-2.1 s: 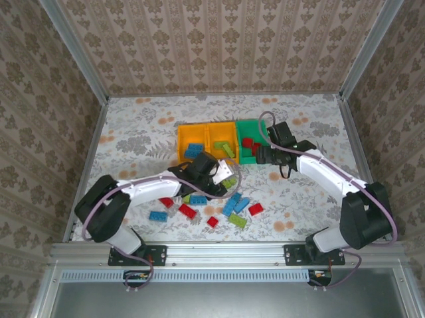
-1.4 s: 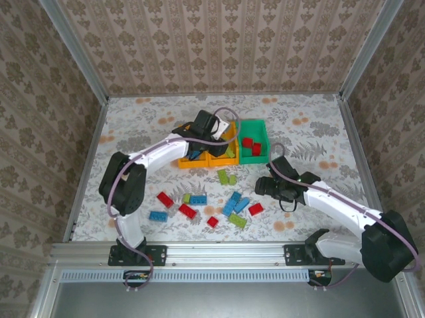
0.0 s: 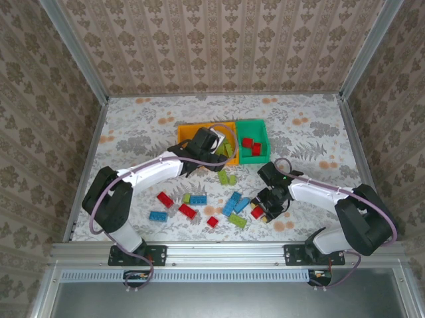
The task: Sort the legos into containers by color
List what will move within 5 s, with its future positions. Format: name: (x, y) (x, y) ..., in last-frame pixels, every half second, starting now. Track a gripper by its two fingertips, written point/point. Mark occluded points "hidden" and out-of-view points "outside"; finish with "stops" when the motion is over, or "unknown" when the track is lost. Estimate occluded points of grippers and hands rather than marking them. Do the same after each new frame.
medium red brick: (258, 211) (262, 207) hidden hidden hidden hidden hidden (254, 134) stops
small red brick: (212, 222) (212, 222) (212, 222) (212, 222) hidden hidden hidden hidden hidden (248, 154) (248, 154)
robot's left gripper: (205, 150)/(221, 159) (204, 161)/(219, 171) (206, 189)/(220, 202) (207, 204)/(220, 217) (206, 213)/(218, 222) (209, 218)/(217, 224) (217, 208)/(223, 212) (239, 138)/(245, 142) (251, 136)/(258, 140) (245, 132)/(263, 141) (230, 130)/(250, 139)
robot's right gripper: (254, 209)/(262, 218) (261, 194)/(267, 199) (250, 137)/(257, 138) (251, 135)/(258, 134) (248, 135)/(259, 135) (246, 135)/(260, 135) (249, 137)/(264, 137) (268, 155)/(284, 157) (265, 174)/(282, 176) (249, 190)/(263, 195) (239, 201)/(253, 206)

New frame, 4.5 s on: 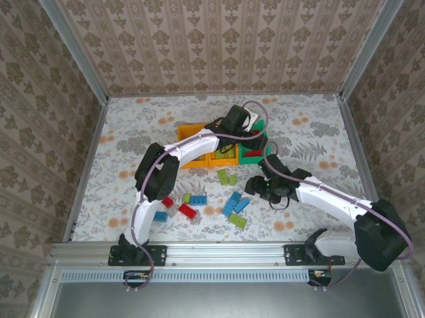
long blue brick: (242, 205) (242, 206) (243, 205) (237, 186) (215, 152) (197, 143) (193, 148) stops
small blue brick: (236, 197) (236, 192) (237, 188) stops
robot's left gripper: (244, 133)/(263, 141) (229, 130)/(249, 139) (222, 138)/(242, 147) (207, 141)/(229, 149) (164, 163)/(187, 165) (162, 179)/(185, 181) (156, 193)/(180, 193) (148, 210)/(172, 207) (151, 216)/(172, 214) (158, 215)/(171, 214) (166, 188)/(180, 187)
robot's right gripper: (248, 190)/(262, 196) (239, 201)/(253, 206) (240, 201)/(247, 204) (235, 185)/(240, 186) (208, 144)/(212, 145) (193, 132)/(199, 134) (191, 135)/(203, 138) (192, 129)/(206, 133) (202, 131)/(217, 135) (204, 129)/(218, 134) (216, 138)/(231, 140)

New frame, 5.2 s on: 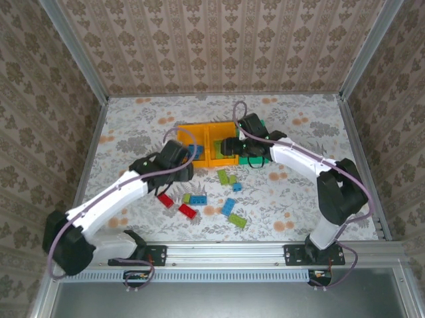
small blue brick: (237, 187) hidden hidden hidden hidden hidden hidden (191, 139) (191, 139) hidden hidden
robot's left gripper: (172, 170)/(187, 170) (184, 144)/(197, 144) (184, 139)/(202, 139) (180, 144)/(202, 145) (165, 159)/(188, 161) (156, 189)/(179, 188) (155, 197)/(179, 193) (153, 206)/(175, 198) (154, 207)/(167, 202) (167, 185)/(174, 183) (223, 130)/(229, 131)
robot's right gripper: (224, 149)/(240, 150) (231, 181)/(245, 178) (233, 186)/(246, 182) (234, 187)/(242, 184) (216, 161)/(222, 160) (196, 137)/(202, 138) (193, 138)/(203, 139) (192, 139)/(205, 140) (206, 135)/(220, 135) (243, 140)/(258, 141) (260, 169)/(275, 171)

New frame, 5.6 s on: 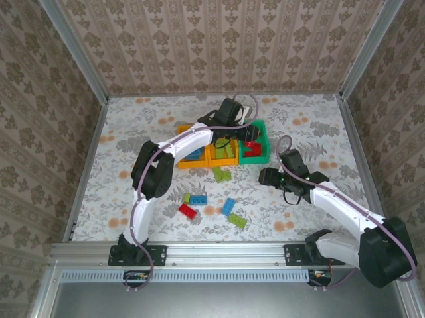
long blue brick: (228, 207) (228, 207) hidden hidden hidden hidden hidden hidden hidden hidden (192, 153)
robot's left gripper: (244, 133)/(255, 135) (232, 133)/(251, 137) (208, 139)/(227, 139) (191, 146)/(210, 145) (182, 150)/(201, 148) (177, 151)/(196, 149) (171, 157)/(190, 154) (160, 171)/(181, 167) (168, 184)/(191, 184) (174, 195)/(191, 195) (177, 196)/(190, 196)
robot's right gripper: (262, 177)/(277, 180) (239, 195)/(255, 188) (220, 212)/(233, 195) (219, 214)/(230, 197) (221, 216)/(231, 199) (222, 215)/(230, 200) (219, 209)/(226, 197) (204, 151)/(215, 147) (189, 134)/(200, 135) stops

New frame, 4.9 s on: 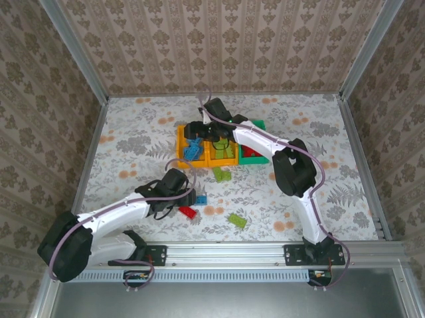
robot's left gripper: (176, 195)/(191, 195) (179, 196)/(190, 196) (171, 200)/(181, 200) (173, 200)/(181, 200) (178, 190)/(183, 190) (210, 146)/(215, 146) (217, 141)/(229, 142) (204, 145)/(222, 146) (195, 153)/(214, 154) (187, 162)/(207, 164) (196, 177)/(216, 181)
robot's right gripper: (187, 134)/(202, 136) (191, 131)/(207, 133) (196, 134)/(213, 136) (197, 134)/(213, 136) (204, 135)/(222, 136) (229, 164)/(247, 164) (227, 172)/(244, 173) (221, 174)/(237, 175) (224, 175)/(231, 175) (226, 157)/(232, 157) (218, 137)/(231, 138)

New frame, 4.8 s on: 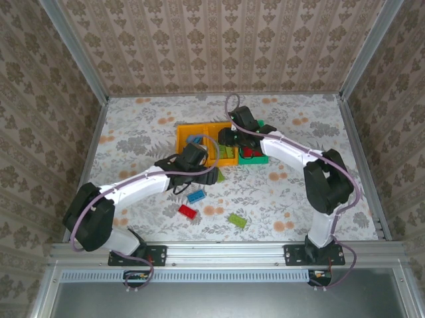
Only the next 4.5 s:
long lime green brick: (218, 174) hidden hidden hidden hidden hidden hidden hidden (213, 149) (213, 149)
robot's left gripper: (193, 170)/(212, 174) (203, 180)/(224, 183) (213, 174)/(229, 175) (220, 174)/(226, 175) (218, 153)/(225, 154) (210, 138)/(220, 138) (200, 142)/(222, 143) (180, 153)/(202, 153) (169, 164)/(192, 163) (177, 182)/(200, 186)
robot's right gripper: (221, 138)/(229, 138) (219, 139)/(234, 140) (225, 140)/(242, 141) (236, 139)/(253, 139) (245, 155)/(262, 155) (238, 189)/(253, 180) (233, 218)/(247, 204) (236, 226)/(245, 214) (229, 200)/(235, 195) (219, 135)/(225, 134)

